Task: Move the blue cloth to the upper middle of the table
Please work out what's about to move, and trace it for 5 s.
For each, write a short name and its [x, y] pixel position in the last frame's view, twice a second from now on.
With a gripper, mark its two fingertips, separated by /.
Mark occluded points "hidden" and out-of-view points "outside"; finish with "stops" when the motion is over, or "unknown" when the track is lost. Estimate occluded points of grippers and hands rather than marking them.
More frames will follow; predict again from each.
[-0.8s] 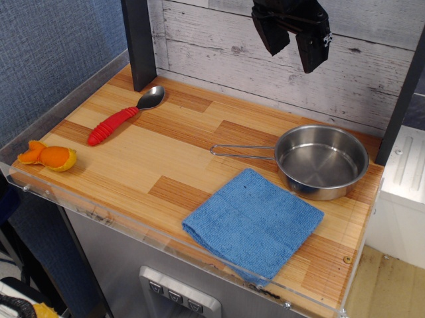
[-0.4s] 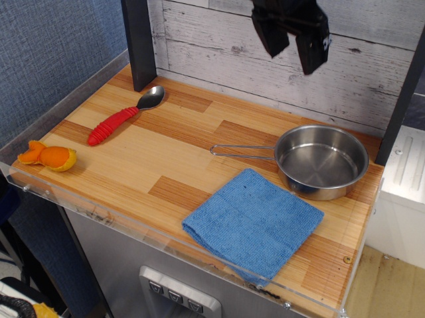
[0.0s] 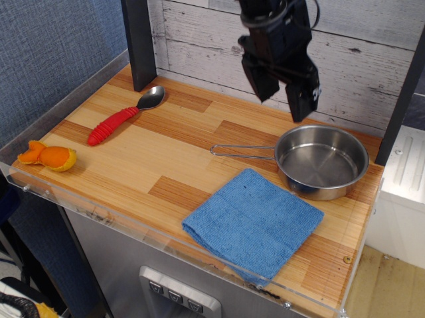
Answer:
blue cloth: [253, 224] [253, 224] [253, 224] [254, 221] [237, 222] [223, 219] [214, 197] [206, 176] [204, 152] [206, 132] [211, 129]
black robot gripper: [263, 102]/[297, 122] [254, 147]/[283, 177] [251, 197]/[276, 237] [250, 204]/[275, 242] [231, 205]/[255, 243] [215, 203]/[239, 239] [208, 183]/[233, 214] [200, 162]/[228, 189] [197, 141]/[225, 163] [197, 123]/[226, 141] [203, 119]/[232, 136]

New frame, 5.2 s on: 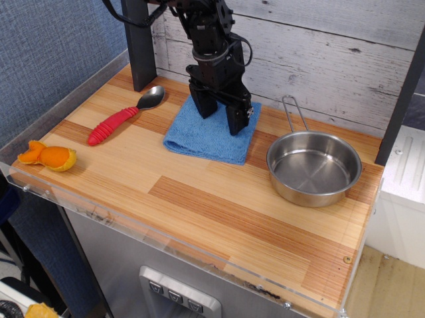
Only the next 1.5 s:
black robot gripper: [205, 118]/[234, 134] [208, 91]/[241, 109] [207, 68]/[242, 86] [207, 68]/[242, 86]

